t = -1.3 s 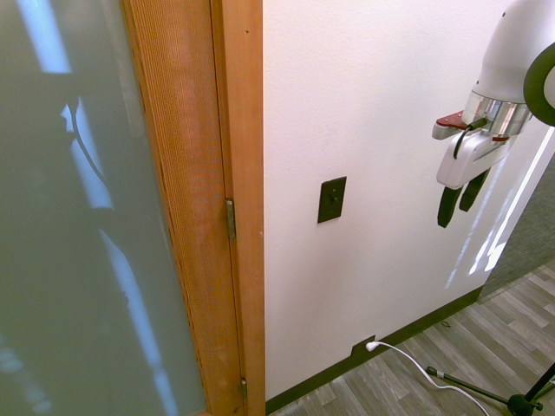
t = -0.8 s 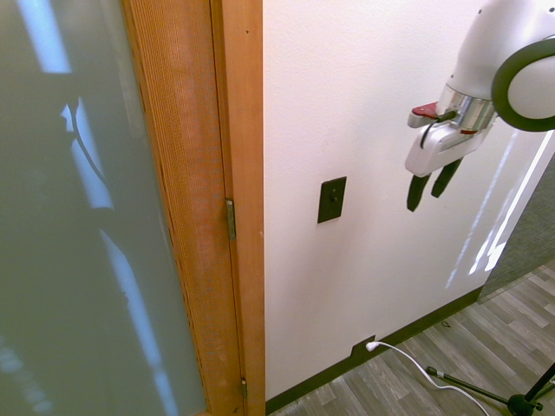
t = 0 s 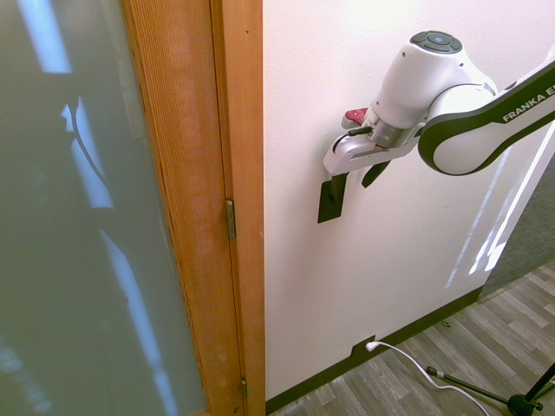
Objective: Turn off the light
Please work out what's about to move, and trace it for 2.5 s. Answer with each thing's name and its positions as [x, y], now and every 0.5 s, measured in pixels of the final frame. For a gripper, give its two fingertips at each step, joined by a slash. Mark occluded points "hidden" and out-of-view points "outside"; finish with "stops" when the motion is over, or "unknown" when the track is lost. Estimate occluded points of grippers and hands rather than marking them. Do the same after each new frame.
robot gripper: [334, 202]/[364, 187] [328, 202]/[358, 189] [328, 202]/[352, 192] [331, 202]/[345, 195] [331, 199]/[336, 197] [331, 209]/[336, 206]

